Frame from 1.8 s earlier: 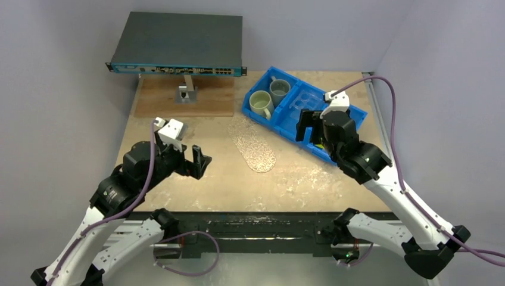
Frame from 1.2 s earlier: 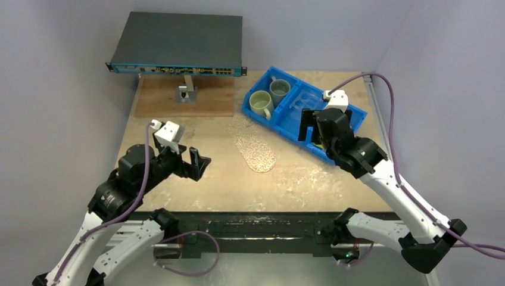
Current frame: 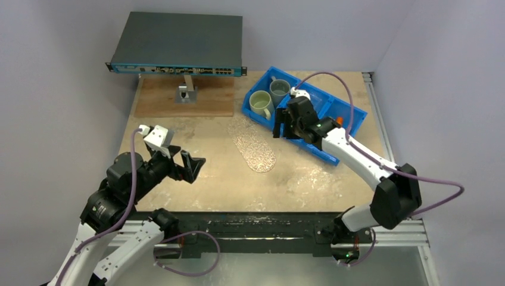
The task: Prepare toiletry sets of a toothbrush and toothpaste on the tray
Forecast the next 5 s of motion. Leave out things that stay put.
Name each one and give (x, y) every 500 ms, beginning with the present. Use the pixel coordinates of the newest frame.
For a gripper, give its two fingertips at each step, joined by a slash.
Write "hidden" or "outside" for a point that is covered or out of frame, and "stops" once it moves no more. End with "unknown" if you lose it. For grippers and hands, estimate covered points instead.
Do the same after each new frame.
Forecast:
clear textured oval tray: (252, 145) (252, 145) (252, 145) (252, 145) (252, 145) (252, 145) (251, 148) (250, 159) (250, 170) (251, 180) (251, 184)
robot's right gripper: (275, 131)/(293, 132) (251, 132)/(268, 131) (242, 126)/(250, 125) (240, 127)/(240, 127) (238, 130)/(238, 130) (237, 134)/(237, 134) (235, 137)/(235, 137) (232, 151)/(232, 151) (233, 172)/(233, 172) (236, 188)/(236, 188) (241, 185)/(241, 185)

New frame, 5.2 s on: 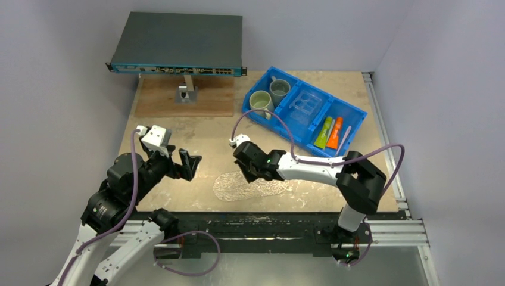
robot's right gripper: (248, 174)/(248, 174) (259, 160)/(259, 160) (261, 160)/(261, 160) (264, 165)/(264, 165) (269, 169)/(269, 169) (274, 168)/(274, 168) (273, 135)/(280, 134) (293, 119)/(309, 121) (305, 115)/(322, 120) (305, 120)/(320, 126) (308, 126)/(316, 128)

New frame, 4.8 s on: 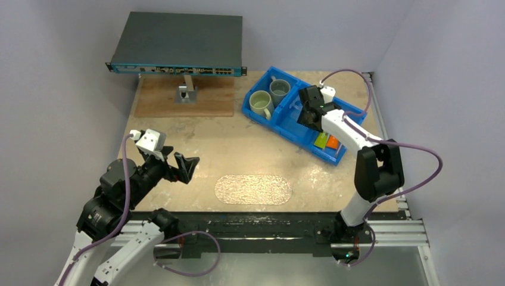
blue three-compartment bin: (304, 115) (303, 115) (296, 118) (289, 122) (281, 127) (281, 131) (281, 134) (280, 137) (276, 137) (267, 134) (255, 130)
clear acrylic toothbrush holder: (305, 104) (304, 105) (296, 109) (289, 112) (280, 118) (280, 122) (280, 124) (279, 126) (275, 127) (265, 125) (252, 121)
light green mug: (261, 103) (260, 105) (253, 114) (246, 122) (238, 130) (238, 134) (237, 137) (236, 140) (232, 143) (225, 145) (214, 145)
grey mug: (279, 89) (277, 91) (268, 97) (258, 104) (249, 110) (250, 115) (249, 116) (248, 119) (244, 122) (233, 123) (220, 122)
lime green toothpaste tube: (324, 133) (324, 131) (320, 133) (316, 135) (306, 140) (307, 144) (307, 147) (305, 149) (303, 148) (295, 142) (283, 134)
orange toothpaste tube: (335, 133) (335, 130) (330, 132) (325, 133) (316, 138) (317, 141) (316, 143) (316, 145) (313, 144) (303, 137) (291, 130)
pale pink toothbrush: (344, 139) (343, 138) (339, 139) (334, 140) (324, 143) (324, 146) hidden hidden hidden hidden (297, 131)
robot's right gripper: (306, 122)/(317, 127) (311, 127)/(316, 128) (312, 129)/(317, 130) (303, 134)/(308, 134) (295, 138)/(300, 138) (298, 144)/(304, 143) (295, 146)/(301, 145) (296, 150)/(301, 148) (294, 151)/(300, 150) (285, 144)/(290, 142) (273, 136)/(278, 136)

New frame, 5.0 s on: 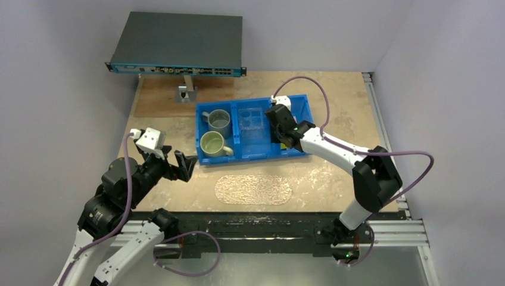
robot's right gripper: (273, 136)/(278, 136) (270, 134)/(277, 134) (260, 119)/(272, 118) (248, 120)/(257, 119) (243, 119)/(250, 118) (243, 121)/(249, 121) (246, 119)/(251, 119) (247, 121)/(251, 120) (249, 121)/(249, 121) (254, 115)/(254, 114) (257, 117)/(257, 117)

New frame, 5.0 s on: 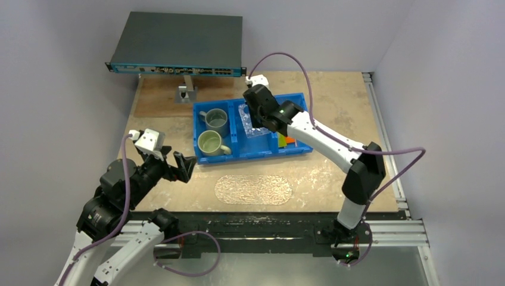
clear acrylic toothbrush holder: (254, 120) (254, 146) (253, 171) (251, 179) (252, 183) stops
robot's right gripper: (257, 118)/(257, 118) (259, 137)/(259, 137) (258, 169)/(258, 169) (255, 175)/(255, 175) (255, 178)/(255, 178) (257, 180)/(257, 180) (257, 183)/(257, 183) (258, 184)/(258, 184) (257, 186)/(258, 182) (258, 185)/(258, 178) (251, 170)/(252, 161)

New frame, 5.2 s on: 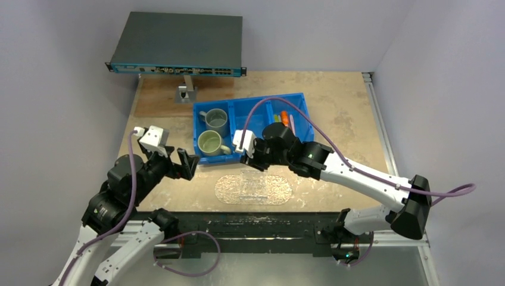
robot's left gripper: (174, 147)/(199, 155) (164, 147)/(190, 153) (153, 148)/(181, 151) stops
robot's right gripper: (245, 161)/(247, 152) (219, 146)/(223, 137) (204, 150)/(207, 140) (202, 156)/(206, 146) (203, 157)/(206, 148) (204, 153)/(205, 151) (204, 153)/(205, 152) (204, 153)/(204, 152) (204, 145)/(204, 144) (199, 132)/(199, 132) (198, 146)/(202, 136)

